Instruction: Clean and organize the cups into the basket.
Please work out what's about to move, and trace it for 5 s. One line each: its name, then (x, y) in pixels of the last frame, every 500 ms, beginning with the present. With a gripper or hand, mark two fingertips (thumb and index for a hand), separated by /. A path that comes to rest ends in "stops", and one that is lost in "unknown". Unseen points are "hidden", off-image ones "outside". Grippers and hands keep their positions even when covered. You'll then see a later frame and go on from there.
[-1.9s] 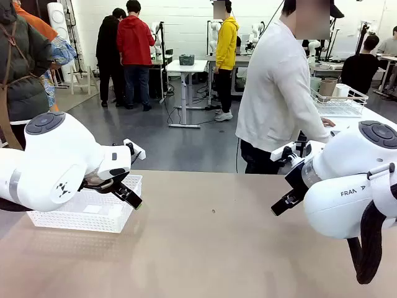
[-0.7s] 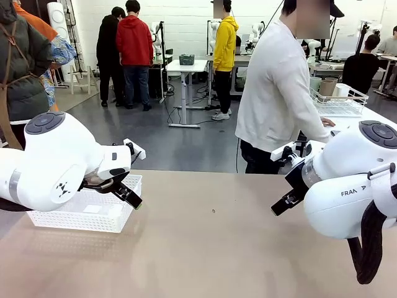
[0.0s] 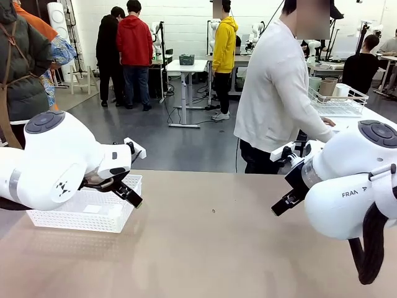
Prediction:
mint green cup: (314, 89) (314, 89) (314, 89) (314, 89) (314, 89) (313, 81) (329, 65) (341, 74) (346, 84) (341, 83) (334, 85)
blue cloth: hidden hidden hidden hidden (344, 104) (343, 98) (344, 77) (337, 86) (342, 95) (347, 91) (339, 91)
hand on the left: (341, 137)/(347, 142) outside outside outside (340, 97)/(350, 102) (342, 90)/(352, 94) (338, 72)/(347, 70) (335, 83)/(344, 83) (340, 89)/(350, 92) (342, 87)/(353, 88) (338, 85)/(347, 87)
hand on the right: (327, 125)/(336, 125) outside outside outside (313, 84)/(319, 83) (311, 71)/(317, 69) (322, 59)/(327, 53) (354, 76)/(362, 75) outside (330, 76)/(338, 73) (334, 77)/(343, 77)
robot's left gripper: (138, 205)/(119, 191) (119, 178)/(102, 157) (94, 160)/(77, 135) (98, 170)/(84, 151) (62, 125)/(67, 136) (31, 97)/(35, 130) (2, 86)/(9, 121) (8, 89)/(12, 124) stops
robot's right gripper: (296, 198)/(274, 212) (310, 171)/(283, 192) (350, 173)/(311, 203) (349, 159)/(309, 173) (390, 134)/(372, 106) outside outside outside outside stops

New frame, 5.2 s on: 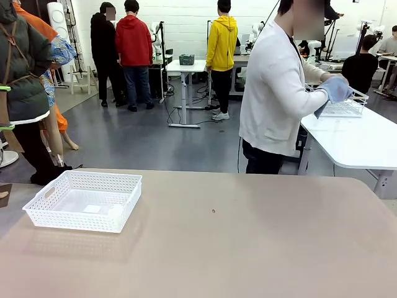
mint green cup: (330, 88) (332, 90) (333, 93) (341, 81) (346, 78) hidden (334, 100) (330, 111) (324, 126) (311, 156) (298, 186)
blue cloth: (333, 92) (330, 96) (328, 99) (344, 92) (342, 91) (344, 94) (346, 110) (349, 129) (351, 144) stops
hand on the left: (335, 85)/(343, 88) (335, 88)/(342, 91) (334, 91)/(342, 94) (335, 89)/(346, 89) (338, 86)/(349, 86) (339, 90)/(350, 92) (335, 103)/(345, 108) (329, 119)/(337, 125) (325, 132)/(332, 140) (332, 135)/(338, 143) (340, 139)/(344, 145)
hand on the right: (336, 78)/(347, 80) (334, 82)/(344, 84) (332, 86)/(341, 88) outside outside outside outside outside (351, 117)/(359, 115) (342, 123)/(350, 121) (334, 129)/(341, 127)

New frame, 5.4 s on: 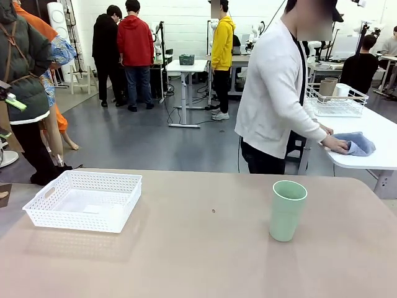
blue cloth: (351, 144) (342, 134) (343, 92) (344, 89) (345, 86) (341, 82) (340, 95) (341, 104) (338, 113) (340, 111) (344, 108)
brown cup: (326, 91) (326, 91) hidden (325, 91) (318, 84) (328, 73) (343, 83) (346, 94) (344, 100) (345, 97) (348, 98)
hand on the left: (346, 142)/(349, 148) (340, 131)/(346, 135) (349, 101)/(358, 102) (345, 93)/(355, 94) (341, 84)/(351, 85) (338, 80)/(346, 80) (341, 91)/(349, 93) (345, 99)/(353, 102) (346, 104)/(355, 107) (346, 101)/(355, 104) (345, 104)/(354, 109)
hand on the right: (328, 134)/(333, 132) (324, 120)/(331, 118) (348, 72)/(358, 68) (333, 78)/(342, 74) (326, 81)/(326, 73) (324, 66)/(331, 58) outside (337, 89)/(346, 84) (336, 96)/(345, 92) (336, 94)/(346, 89) (338, 94)/(348, 89)
robot's left gripper: (21, 107)/(9, 133) (39, 141)/(9, 144) (44, 154)/(13, 149) (44, 153)/(13, 148) (40, 149)/(12, 144) (45, 156)/(19, 151) (45, 155)/(19, 150) (45, 155)/(19, 150) (44, 156)/(18, 151) (37, 157)/(14, 153) (40, 161)/(17, 160)
robot's right gripper: outside outside outside outside (370, 231)/(389, 254) (331, 247)/(347, 270) (321, 221)/(327, 242) (321, 216)/(326, 237) (319, 206)/(324, 228) (320, 189)/(320, 209) (306, 201)/(308, 221)

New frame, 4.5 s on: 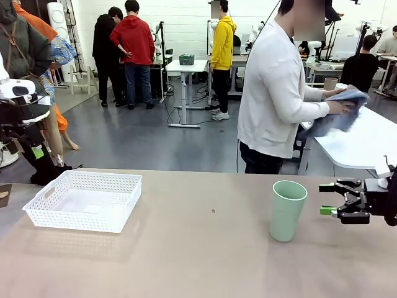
mint green cup: (287, 210) (287, 210) (287, 210) (285, 209) (284, 210) (282, 211) (279, 213) stops
blue cloth: (340, 111) (344, 108) (342, 109) (342, 110) (339, 103) (332, 108) (330, 111) stops
brown cup: (345, 97) (348, 98) (346, 96) (344, 95) (339, 88) (332, 93) (331, 94) (330, 95) (330, 96) (332, 95) (332, 93)
hand on the left: (346, 101)/(355, 104) (345, 104)/(354, 109) (347, 101)/(358, 104) (346, 103)/(356, 106) (340, 98)/(348, 100) (337, 90)/(344, 94) (334, 92)/(340, 95) (333, 94)/(339, 98) (332, 96)/(338, 101) (332, 94)/(338, 98) (332, 91)/(339, 95)
hand on the right: (336, 94)/(346, 89) (338, 94)/(348, 89) (339, 92)/(350, 87) (337, 92)/(347, 86) (334, 85)/(344, 79) (335, 86)/(344, 86) (332, 86)/(338, 85) (331, 89)/(338, 87) (329, 91)/(337, 89) (331, 88)/(338, 87) (331, 86)/(339, 85)
robot's left gripper: (37, 157)/(14, 153) (40, 161)/(17, 160) (42, 170)/(21, 169) (44, 173)/(23, 172) (47, 180)/(26, 179) (51, 184)/(30, 182) (51, 187)/(31, 185) (52, 188)/(32, 186) (51, 191)/(31, 189) (53, 198)/(36, 196) (50, 199)/(40, 198)
robot's right gripper: (320, 189)/(320, 209) (306, 201)/(308, 221) (296, 204)/(298, 225) (287, 207)/(290, 227) (277, 213)/(281, 233) (270, 214)/(275, 235) (266, 216)/(272, 238) (264, 216)/(270, 238) (264, 216)/(270, 238) (263, 219)/(267, 235) (262, 222)/(266, 235)

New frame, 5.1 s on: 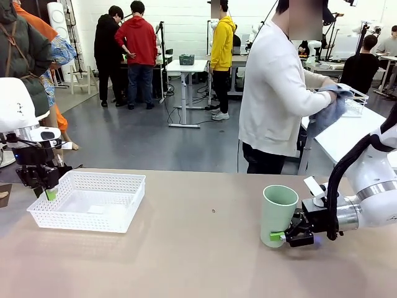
white plastic basket: (89, 203) (90, 210) (90, 212) (97, 210) (108, 206) (130, 200) (153, 195) (173, 195) (183, 199) (189, 202) (190, 202)
mint green cup: (278, 215) (278, 215) (278, 215) (285, 204) (295, 185) (307, 159) (317, 142) (320, 135) (321, 135) (321, 135) (306, 136)
blue cloth: (329, 109) (327, 110) (327, 107) (327, 107) (327, 107) (331, 105) (334, 102) (334, 102) (334, 100) (334, 94) (330, 95)
hand on the left: (332, 91)/(339, 94) (331, 91)/(337, 95) (330, 89)/(336, 92) (329, 89)/(335, 93) (330, 90)/(335, 94) (332, 92)/(337, 96) (333, 95)/(339, 100) (332, 98)/(338, 102) (331, 96)/(337, 100) (331, 91)/(337, 95) (329, 91)/(335, 95)
hand on the right: (331, 85)/(339, 84) (327, 86)/(334, 85) (327, 83)/(334, 82) (327, 84)/(334, 82) (326, 85)/(334, 83) (327, 86)/(337, 85) (329, 90)/(339, 89) (327, 93)/(337, 92) (322, 92)/(331, 91) (316, 88)/(324, 87) (315, 85)/(323, 85)
robot's left gripper: (47, 199)/(43, 199) (47, 199)/(44, 199) (47, 199)/(44, 198) (47, 200)/(44, 200) (61, 194)/(57, 194) (86, 185)/(82, 186) (111, 184)/(107, 185) (129, 183)/(126, 184) (144, 190)/(140, 190) (147, 192)/(143, 193) (147, 192)/(143, 193)
robot's right gripper: (262, 223)/(265, 233) (263, 219)/(269, 237) (262, 223)/(265, 234) (265, 218)/(270, 236) (280, 190)/(282, 207) (293, 164)/(292, 179) (304, 147)/(301, 159) (307, 142)/(303, 154) stops

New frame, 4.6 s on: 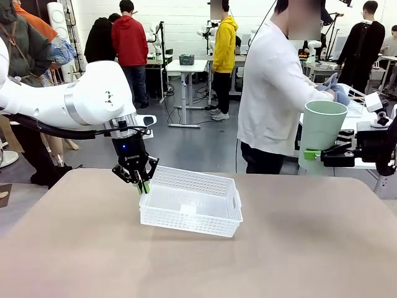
mint green cup: (321, 135) (302, 137) (255, 145) (226, 158) (214, 179) (211, 190) (209, 198) (209, 203) (209, 207) stops
blue cloth: (334, 93) (329, 96) hidden hidden hidden hidden hidden hidden (333, 115) hidden (334, 106)
dark green box: (187, 60) (187, 60) (187, 60) (191, 60) (187, 54) (184, 53) (182, 53) (182, 49) (184, 45) (191, 55) (184, 56)
hand on the left: (331, 90)/(337, 94) (329, 91)/(335, 95) outside outside outside outside outside outside (344, 99)/(354, 102) outside (339, 102)/(347, 104)
hand on the right: (315, 88)/(323, 86) (316, 85)/(324, 84) outside outside outside outside outside outside (325, 95)/(335, 91) outside (330, 97)/(341, 89)
robot's right gripper: (307, 142)/(303, 154) (299, 143)/(296, 156) (246, 153)/(243, 168) (228, 168)/(226, 184) (219, 187)/(217, 202) (214, 197)/(212, 211) (214, 204)/(214, 220) (214, 201)/(213, 218) (216, 168)/(215, 185) (284, 136)/(288, 156) (354, 157)/(362, 180)

